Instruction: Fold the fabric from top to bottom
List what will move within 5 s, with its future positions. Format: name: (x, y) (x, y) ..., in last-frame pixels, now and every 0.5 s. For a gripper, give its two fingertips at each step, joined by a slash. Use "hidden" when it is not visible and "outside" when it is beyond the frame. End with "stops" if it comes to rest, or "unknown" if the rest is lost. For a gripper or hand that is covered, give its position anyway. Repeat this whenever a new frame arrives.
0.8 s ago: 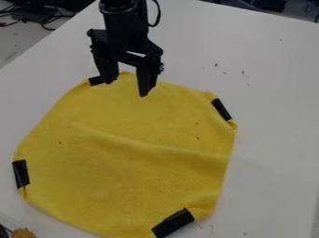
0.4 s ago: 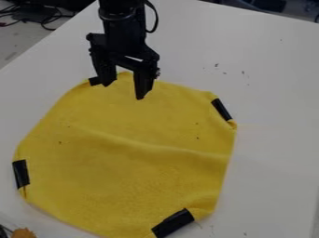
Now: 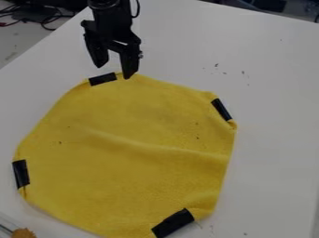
yellow cloth with black tape: (127, 154) (127, 154) (127, 154) (127, 154) (127, 154) (127, 154) (126, 153) (126, 152) (123, 147) (121, 140) (125, 151)
black robot gripper: (101, 67)/(127, 78) (99, 69)/(121, 78) (98, 72)/(116, 79) (97, 73)/(112, 79) (100, 76)/(108, 79) (101, 79)/(106, 81) (100, 79)/(105, 81) (99, 78)/(104, 80) (98, 71)/(104, 74) (106, 57)/(112, 60) (129, 87)/(136, 90)

